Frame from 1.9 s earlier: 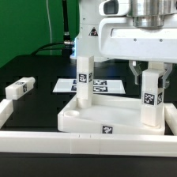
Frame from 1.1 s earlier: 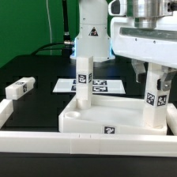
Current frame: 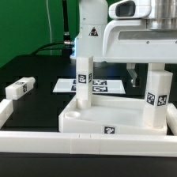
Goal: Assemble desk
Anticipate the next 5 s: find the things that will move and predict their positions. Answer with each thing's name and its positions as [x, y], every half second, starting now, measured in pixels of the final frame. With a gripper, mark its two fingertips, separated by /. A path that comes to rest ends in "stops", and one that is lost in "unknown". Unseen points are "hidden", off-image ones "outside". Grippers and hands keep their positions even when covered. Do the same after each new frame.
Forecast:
white desk leg: [157, 99] [157, 99] [157, 99] [157, 99] [159, 99] [160, 100] stops
gripper: [141, 86]/outside [140, 88]/[174, 85] [149, 87]/[164, 86] [149, 87]/[165, 87] [148, 86]/[164, 88] [157, 86]/[168, 90] [151, 84]/[175, 93] [150, 86]/outside [147, 89]/outside [146, 89]/outside [155, 88]/[170, 88]

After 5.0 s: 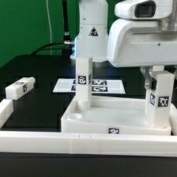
white desk top: [116, 117] [117, 117] [119, 118] [120, 118] [120, 118] [120, 118] [120, 118] [120, 118] [120, 118] [117, 117] [111, 113]
white desk leg: [160, 100] [161, 100] [162, 100] [163, 100] [165, 100] [166, 100] [166, 100] [166, 100] [166, 100] [160, 100] [149, 99]
white desk leg: [84, 79] [84, 80] [83, 80] [83, 81] [83, 81] [83, 81] [83, 81] [83, 81] [83, 81] [85, 79] [87, 74]
gripper: [155, 88]/[170, 88] [154, 88]/[170, 88] [156, 87]/[172, 90] [160, 86]/[171, 90] [156, 84]/outside [153, 86]/outside [152, 88]/outside [154, 89]/outside [160, 89]/[175, 88] [156, 88]/[173, 89] [142, 87]/[157, 90]

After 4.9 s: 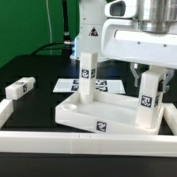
white desk leg: [150, 99] [149, 99] [153, 98] stops
white desk leg: [88, 74] [84, 77] [80, 78] stops
white desk leg: [156, 82] [152, 82] [150, 81] stops
gripper: [145, 87]/[161, 90] [134, 85]/[161, 92] [124, 58]/[157, 61] [83, 49]/[114, 51] [83, 50]/[114, 52] [30, 62]/[57, 64] [27, 66]/[54, 69] [6, 80]/[31, 84] [12, 81]/[37, 84] [7, 80]/[29, 82] [8, 82]/[29, 83]

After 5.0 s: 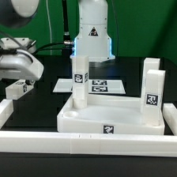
white desk leg: [20, 88] [20, 88] [20, 88] [20, 88] [20, 88] [22, 88] [27, 74] [26, 75] [28, 75] [24, 79] [21, 80]
gripper: [8, 82]/[29, 83] [4, 85]/[23, 87] [5, 90]/[26, 91] [8, 88]/[28, 88] [11, 91]/[23, 92] [12, 91]/[21, 92] [18, 75]/[27, 77] [16, 78]/[26, 79] [16, 73]/[27, 74] [16, 72]/[27, 73] [11, 72]/[23, 74]

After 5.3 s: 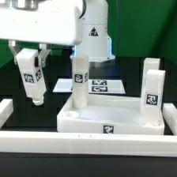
white desk leg: [32, 76] [27, 76] [51, 72] [57, 72] [64, 74] [69, 77] [70, 81] [70, 83] [71, 87] [72, 89] [69, 90]
gripper: [20, 66]/[33, 68] [19, 61]/[33, 64] [43, 56]/[58, 57] [44, 57]/[60, 58] [56, 58]/[72, 59] [62, 62]/[77, 64] [63, 66]/[78, 68] [63, 68]/[78, 70] [66, 71]/[81, 73] [65, 74]/[80, 77] [58, 74]/[87, 78]

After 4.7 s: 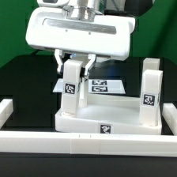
white desk leg: [151, 98] [151, 98] [151, 98] [151, 98] [151, 98] [151, 98] [150, 98] [150, 98] [150, 98] [153, 95] [155, 92]
white desk leg: [71, 90] [68, 90] [68, 90] [68, 90] [68, 90] [68, 90] [68, 90] [68, 89] [68, 90] [72, 91] [75, 92]
white desk leg: [80, 77] [80, 77] [80, 77] [80, 77] [80, 77] [80, 77] [81, 77] [81, 77] [80, 77] hidden [72, 80]
white desk leg: [150, 81] [150, 81] [150, 81] [150, 81] [150, 81] [150, 81] [150, 81] [150, 82] [149, 81] [145, 79] [140, 78]
gripper: [65, 74]/[80, 77] [56, 70]/[89, 75] [51, 58]/[85, 61] [46, 65]/[79, 68] [50, 68]/[82, 69] [49, 71]/[82, 72] [59, 72]/[74, 73] [60, 72]/[74, 73] [63, 71]/[72, 75] [69, 72]/[72, 77] [76, 74]/[74, 79]

